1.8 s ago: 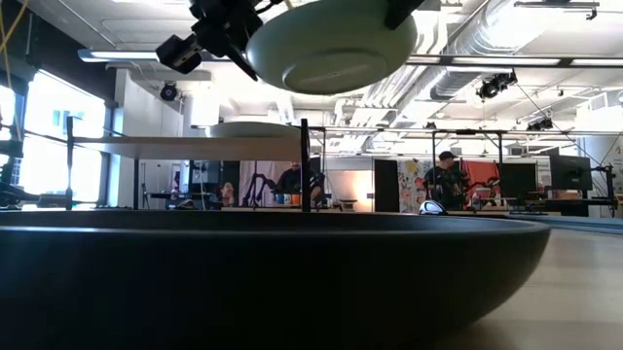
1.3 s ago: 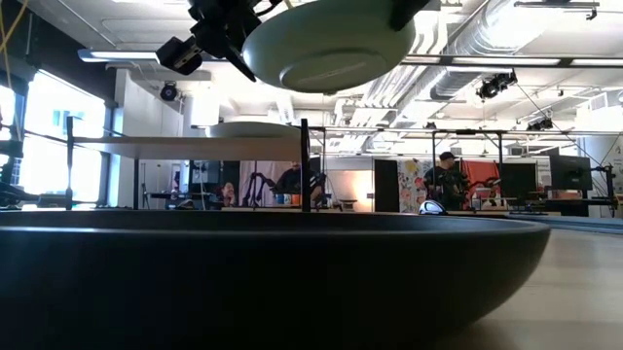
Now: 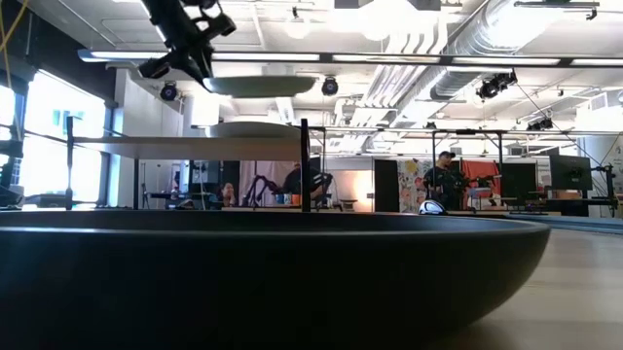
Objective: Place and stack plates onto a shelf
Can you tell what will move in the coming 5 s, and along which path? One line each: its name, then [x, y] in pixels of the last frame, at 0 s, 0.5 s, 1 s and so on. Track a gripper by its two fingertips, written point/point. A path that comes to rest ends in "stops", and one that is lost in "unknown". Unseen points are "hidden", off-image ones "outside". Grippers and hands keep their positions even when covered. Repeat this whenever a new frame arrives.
pale green plate: [259, 86] [258, 108] [257, 121] [255, 124] stops
robot's left gripper: [213, 92]/[214, 92] [215, 112]/[215, 112] [213, 125]/[214, 125] [214, 128]/[214, 128] [213, 128]/[214, 128] [212, 128]/[213, 128] [207, 130]/[213, 127] [199, 125]/[206, 122] [207, 86]/[213, 81] [196, 30]/[198, 20] outside
robot's right gripper: outside [363, 6]/[361, 9] [365, 27]/[364, 27] [367, 33]/[366, 33] [371, 34]/[370, 35] [371, 34]/[370, 35] [371, 34]/[370, 35] [371, 34]/[370, 35] [384, 32]/[383, 38] outside/[391, 11] outside

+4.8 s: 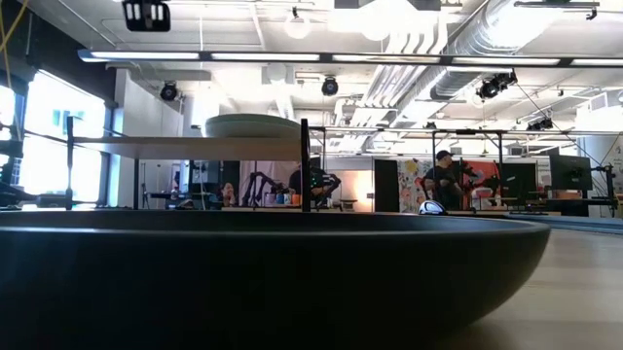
robot's left gripper: outside [156, 2]/outside [181, 35]/[180, 26] [186, 55]/[186, 48] stops

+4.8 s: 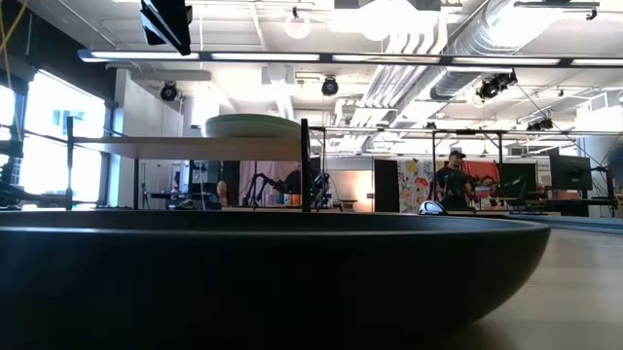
dark blue plate: [621, 170] [573, 98] [468, 53] [397, 42] [362, 45] [345, 50] [338, 55] [327, 54] stops
robot's left gripper: [186, 55]/[186, 48] [188, 59]/[189, 52] [199, 71]/[201, 65] [199, 82]/[205, 74] [215, 92]/[228, 84] [250, 84]/[262, 74] [262, 78]/[273, 67] [262, 79]/[273, 68] [267, 75]/[268, 73] stops
robot's right gripper: outside [615, 29]/[615, 29] outside [395, 8]/[395, 8] [398, 18]/[398, 18] [398, 26]/[398, 26] [389, 35]/[389, 35] [374, 37]/[374, 37] stops

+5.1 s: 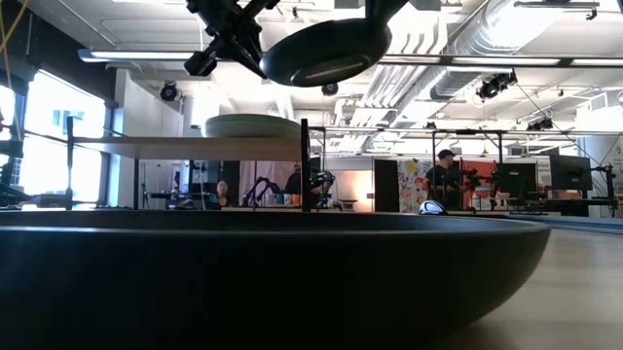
dark blue plate: [325, 52] [318, 47] [316, 60] [294, 74] [268, 79] [251, 84] [255, 57] [258, 87] [256, 112] [254, 120] [253, 122]
robot's left gripper: [267, 77]/[267, 77] [265, 79]/[265, 79] [263, 83]/[263, 83] [242, 95]/[242, 95] [221, 91]/[221, 91] [209, 96]/[209, 96] [214, 70]/[214, 70] [217, 95]/[217, 95] [212, 117]/[212, 117] [213, 124]/[213, 124] [212, 124]/[213, 124]
robot's right gripper: [371, 38]/[370, 38] [377, 38]/[364, 39] [392, 42]/[378, 44] [394, 32]/[382, 33] [395, 29]/[383, 30] [386, 34]/[376, 35] [378, 46]/[373, 47] [376, 51]/[374, 52] stops

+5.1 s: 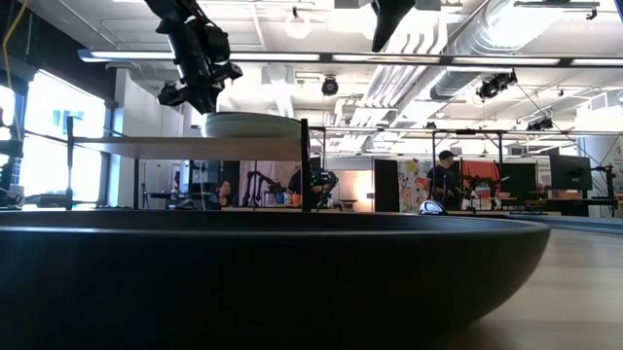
robot's left gripper: [213, 124]/[213, 124] [214, 123]/[216, 123] [213, 121]/[220, 118] [225, 93]/[231, 89] [220, 59]/[224, 52] [186, 35]/[185, 25] [186, 12]/[186, 0] [150, 5]/outside outside [121, 10]/outside [120, 97]/[130, 90]
robot's right gripper: [376, 51]/[375, 52] [375, 50]/[374, 52] [375, 50]/[374, 52] [376, 49]/[375, 52] [374, 47]/[377, 52] [404, 61]/[406, 70] [425, 85]/[426, 95] [436, 64]/[437, 84] [465, 15]/[465, 47] outside/[503, 25] outside/[523, 16]

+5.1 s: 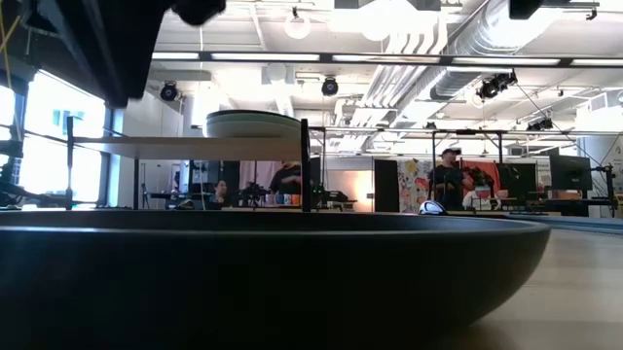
black plate: [243, 277] [243, 277] [238, 277] [231, 277] [245, 278] [261, 280] [258, 236] [216, 100] [240, 22] [283, 30] [290, 36]
robot's left gripper: [117, 110]/[128, 104] [103, 182]/[116, 181] [117, 198]/[132, 197] [97, 230]/[113, 231] [122, 232]/[137, 232] [133, 234]/[134, 234] [131, 221]/[131, 221] [126, 136]/[126, 136] [172, 69]/[172, 69] [195, 72]/[195, 72] [204, 73]/[204, 73]
robot's right gripper: outside/[523, 17] outside/[526, 15] outside/[532, 12] outside/[544, 6] outside/[544, 6] outside/[545, 5] outside/[546, 5] outside/[525, 12] [434, 20]/[438, 46] [397, 41]/[406, 62] [383, 56]/[392, 73]

